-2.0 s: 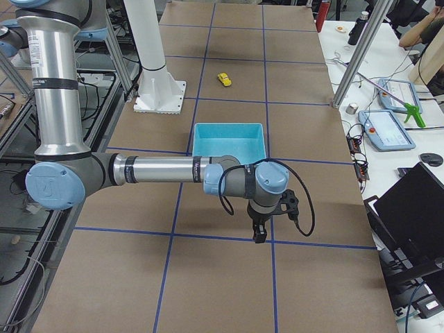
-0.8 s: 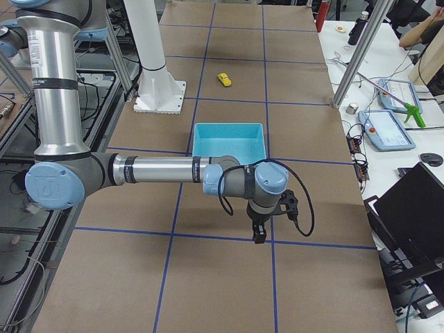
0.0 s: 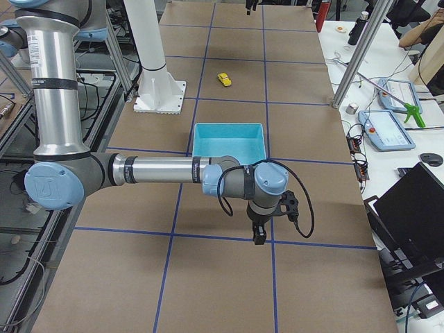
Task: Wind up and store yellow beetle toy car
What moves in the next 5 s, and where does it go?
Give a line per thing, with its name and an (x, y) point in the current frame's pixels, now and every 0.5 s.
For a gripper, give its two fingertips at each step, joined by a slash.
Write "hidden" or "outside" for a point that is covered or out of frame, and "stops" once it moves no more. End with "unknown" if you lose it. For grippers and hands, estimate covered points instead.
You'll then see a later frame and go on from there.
robot's left gripper: (254, 10)/(249, 14) (254, 26)/(246, 29) (250, 47)/(238, 51) (243, 58)/(230, 63) (234, 71)/(222, 76) (232, 79)/(219, 83) (234, 79)/(221, 82) (236, 78)/(224, 81) (234, 78)/(222, 81) (232, 80)/(222, 83) (229, 82)/(223, 84)
robot's right gripper: (252, 215)/(256, 240) (253, 216)/(256, 241) (251, 220)/(253, 245) (248, 222)/(250, 248) (244, 225)/(247, 251) stops

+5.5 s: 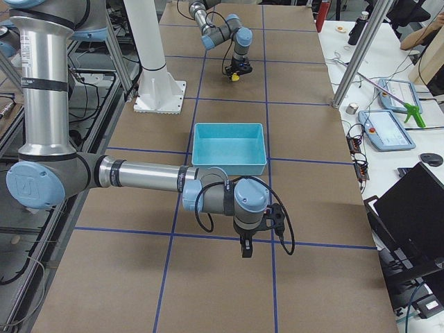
yellow beetle toy car: (234, 75) (243, 69) (251, 64) (259, 58) (259, 58) (258, 59) (257, 60) (256, 60) (255, 60) (254, 59) (253, 58)
robot's left gripper: (237, 77)/(230, 78) (254, 66)/(246, 66) (265, 58)/(258, 57) (264, 60)/(257, 60) (263, 61)/(255, 60) (263, 62)/(256, 61) (261, 63)/(254, 62) (259, 63)/(252, 62) stops

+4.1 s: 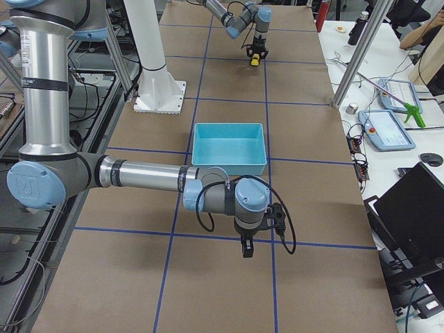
yellow beetle toy car: (255, 60) (254, 59) (253, 57) (252, 55) (252, 53) (252, 50) (251, 47) (250, 44) (250, 43) (251, 46) (254, 53)
robot's left gripper: (258, 63)/(251, 62) (258, 62)/(251, 61) (256, 61)/(250, 59) (257, 58)/(250, 57) (255, 56)/(249, 55) (255, 54)/(248, 52) (254, 52)/(247, 50) (254, 49)/(247, 47) (253, 46)/(247, 45) (259, 43)/(252, 42) (265, 50)/(258, 49)

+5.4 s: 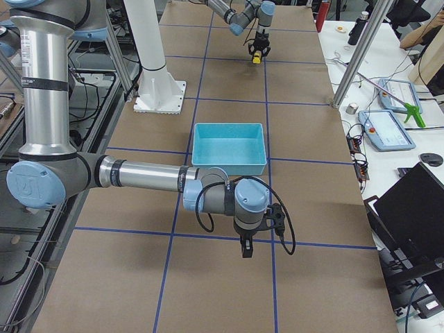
yellow beetle toy car: (257, 58) (255, 60) (254, 62) (253, 61) (253, 59) (253, 57) (253, 56) (253, 54) (253, 51) (253, 49) (246, 71)
robot's left gripper: (261, 61)/(253, 60) (257, 66)/(250, 65) (257, 66)/(250, 64) (257, 65)/(250, 63) (257, 63)/(250, 62) (257, 61)/(250, 60) (257, 59)/(250, 58) (256, 57)/(250, 56) (256, 55)/(249, 54) (258, 52)/(250, 50) (264, 44)/(251, 43)

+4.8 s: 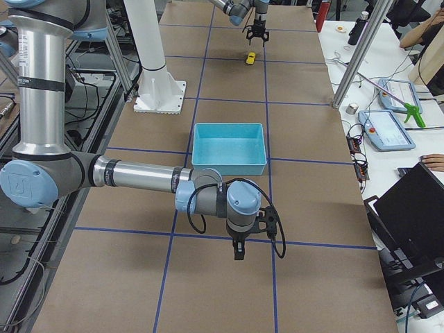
yellow beetle toy car: (250, 58) (239, 91) (228, 123) stops
robot's left gripper: (263, 47)/(250, 45) (264, 40)/(252, 40) (265, 32)/(254, 34) (265, 24)/(258, 28) (262, 6)/(260, 12) (247, 0)/(246, 5) stops
robot's right gripper: (236, 228)/(237, 254) (236, 229)/(237, 255) (234, 230)/(236, 256) (235, 229)/(236, 255) (236, 230)/(237, 256) (242, 220)/(244, 246) (256, 192)/(261, 215) (266, 142)/(275, 160) (240, 98)/(254, 111) (223, 95)/(241, 100) (220, 107)/(237, 110)

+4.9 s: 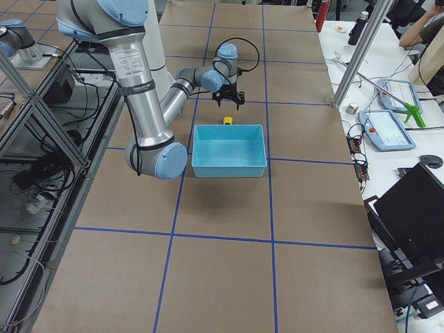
yellow beetle toy car: (228, 123) (228, 123) (228, 123) (228, 123) (228, 123) (229, 118) (231, 112) (234, 98) (233, 113) (233, 127) (234, 140)
robot's right gripper: (221, 106)/(238, 109) (217, 114)/(233, 115) (219, 119)/(235, 120) (220, 120)/(236, 121) (221, 122)/(237, 122) (224, 123)/(233, 123) (228, 111)/(236, 111) (231, 96)/(240, 97) (228, 110)/(238, 109) (231, 130)/(240, 130) (231, 142)/(240, 142)

